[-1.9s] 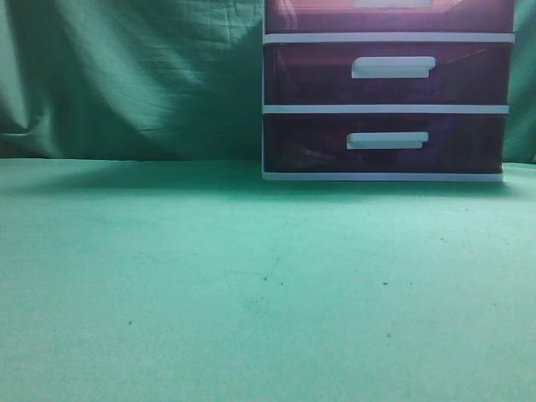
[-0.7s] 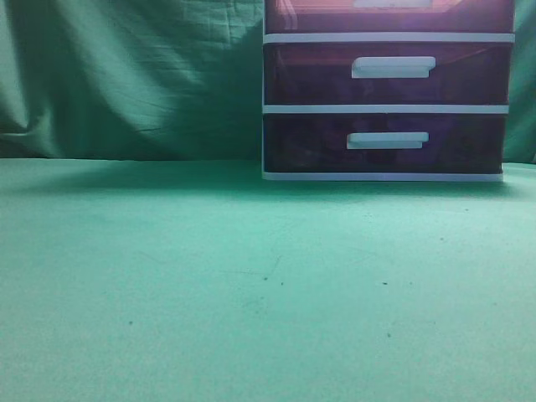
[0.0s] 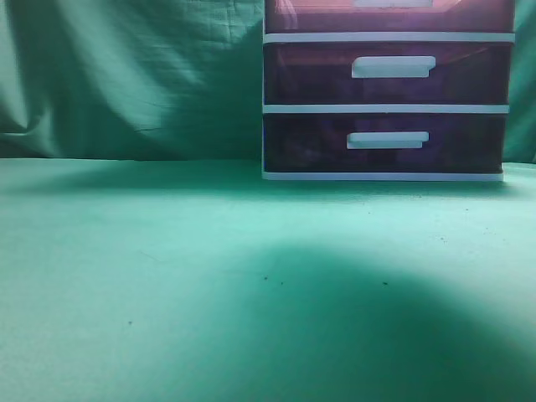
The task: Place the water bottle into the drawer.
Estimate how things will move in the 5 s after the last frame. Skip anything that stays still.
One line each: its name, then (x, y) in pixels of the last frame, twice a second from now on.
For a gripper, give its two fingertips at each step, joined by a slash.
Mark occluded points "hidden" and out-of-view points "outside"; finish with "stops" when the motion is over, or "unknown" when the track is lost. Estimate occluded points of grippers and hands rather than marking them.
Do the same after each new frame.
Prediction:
black robot gripper: outside (424, 14)/(427, 1) (432, 20)/(435, 2) (441, 27)/(445, 3) (453, 30)/(455, 3) (469, 21)/(468, 2) (485, 13)/(480, 1) (501, 3)/(491, 0) (502, 3)/(492, 0) (502, 4)/(492, 0) (501, 8)/(491, 1)

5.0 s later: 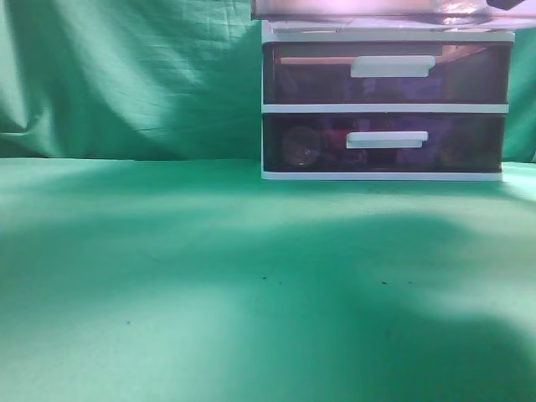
clear water bottle with dark label: (427, 6) (378, 8) (351, 10) (342, 9) (353, 11) hidden hidden hidden hidden hidden hidden
black robot gripper: (501, 8)/(491, 1) (500, 9)/(490, 1) (498, 8)/(488, 1) outside outside (446, 8)/(441, 0) (429, 26)/(431, 2) (422, 26)/(422, 2) outside outside outside

